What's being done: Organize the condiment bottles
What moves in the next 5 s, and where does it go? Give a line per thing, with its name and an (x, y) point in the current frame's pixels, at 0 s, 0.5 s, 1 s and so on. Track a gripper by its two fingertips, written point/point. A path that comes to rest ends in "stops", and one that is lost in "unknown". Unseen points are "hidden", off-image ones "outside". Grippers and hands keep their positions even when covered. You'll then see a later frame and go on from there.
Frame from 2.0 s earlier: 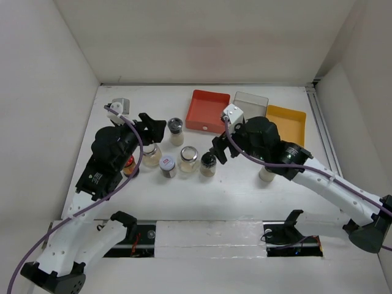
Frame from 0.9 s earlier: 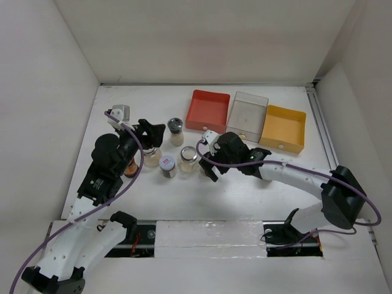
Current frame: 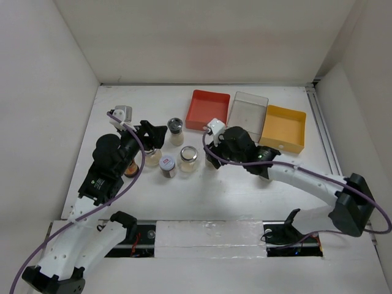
black-capped brown spice bottle: (212, 158) (199, 96) (200, 99) stops
black-capped white powder bottle: (269, 170) (269, 170) (269, 170) (269, 170) (269, 170) (269, 170) (269, 170) (253, 148) (224, 105) (219, 99) (219, 100)
robot's right gripper: (208, 156)/(218, 146) (197, 93)/(209, 86) (195, 96)/(206, 90) (195, 99)/(207, 93) (221, 92)/(243, 86) (267, 148)/(289, 152) (265, 161)/(282, 164) (250, 143)/(265, 143) (216, 94)/(229, 92) (214, 95)/(225, 93) (214, 92)/(231, 88)

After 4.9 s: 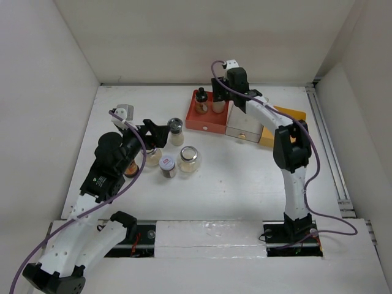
shaker with dark grey lid: (176, 132) (176, 132) (176, 132) (177, 132) (200, 97) (203, 108) (204, 111) stops
robot's left gripper: (149, 125)/(168, 126) (132, 124)/(148, 121) (135, 125)/(151, 123) (136, 125)/(152, 123) (136, 125)/(153, 123) (137, 125)/(153, 123) (137, 126)/(154, 123) (118, 127)/(136, 122) (99, 132)/(116, 126) (100, 134)/(117, 129) (101, 134)/(119, 129)
robot's right gripper: (214, 94)/(231, 91) (174, 115)/(188, 103) (169, 131)/(183, 118) (170, 128)/(180, 120) (195, 89)/(208, 83) (197, 103)/(209, 98) (193, 110)/(209, 103) (157, 122)/(169, 107) (127, 170)/(132, 150) (119, 168)/(126, 149) (123, 172)/(128, 157)

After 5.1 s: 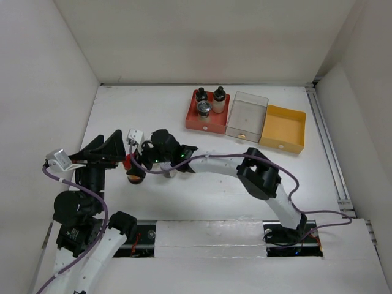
red-lidded sauce jar: (134, 169) (196, 112) (243, 99) (245, 102) stops
round glass jar with silver lid: (189, 159) (189, 159) (189, 159) (189, 159) (189, 159) (189, 159) (189, 159) (189, 159) (189, 158) (228, 126) (278, 113)
robot's left gripper: (101, 134)/(118, 129) (109, 131)/(126, 128) (147, 124)/(166, 124) (151, 127)/(170, 128) (151, 127)/(169, 128) (142, 126)/(161, 126) (136, 125)/(148, 124) (137, 126)/(151, 125) stops
robot's right gripper: (126, 171)/(131, 157) (190, 111)/(200, 99) (237, 91)/(251, 88) (238, 94)/(251, 92) (238, 94)/(252, 92) (230, 83)/(236, 81) (185, 155)/(198, 139) (183, 160)/(196, 146) (182, 157)/(193, 146) (232, 116)/(248, 111) (278, 104)/(295, 107)

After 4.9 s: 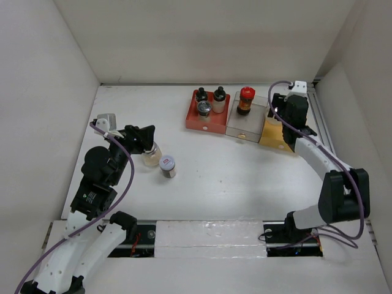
round glass jar with silver lid: (277, 113) (285, 115) (283, 115) hidden (282, 115) stops
round glass jar with silver lid: (151, 153) (151, 153) (151, 153) (151, 153) (151, 153) (151, 153) (150, 153) (149, 153) (200, 129) (284, 122) (284, 128)
robot's left gripper: (139, 126)/(153, 125) (141, 126)/(155, 125) (141, 126)/(157, 125) (136, 126)/(152, 124) (114, 130)/(135, 121) (117, 129)/(139, 122) (120, 129)/(141, 122) (121, 129)/(142, 123) (120, 129)/(141, 123) (126, 128)/(147, 124) (127, 127)/(148, 123)
robot's right gripper: (274, 105)/(291, 107) (283, 107)/(298, 110) (278, 105)/(295, 108) (255, 86)/(263, 85) (152, 149)/(162, 132) (144, 153)/(153, 137) (142, 158)/(150, 142) (142, 155)/(149, 142) (175, 119)/(186, 108) (276, 116)/(292, 119) (285, 122)/(301, 128)

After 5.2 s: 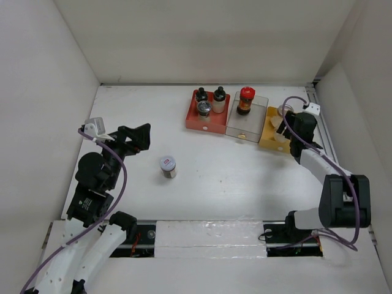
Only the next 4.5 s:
small white-lidded jar: (168, 167) (168, 167) (168, 167) (168, 166) (180, 156) (231, 119) (249, 119) (248, 124) stops
robot's left gripper: (128, 127)/(149, 123) (129, 127)/(150, 123) (132, 125)/(139, 124) (128, 127)/(147, 123) (129, 127)/(148, 123) (135, 127)/(157, 124) (137, 127)/(159, 125) (137, 127)/(160, 125) (135, 127)/(158, 125) (129, 127)/(151, 125)
robot's right gripper: (283, 124)/(299, 130) (281, 116)/(300, 123) (188, 154)/(201, 140) (164, 169)/(175, 153) (162, 168)/(170, 157) (228, 114)/(242, 111) (245, 116)/(258, 115) (241, 113)/(259, 112) (216, 117)/(235, 104) (199, 174)/(199, 174)

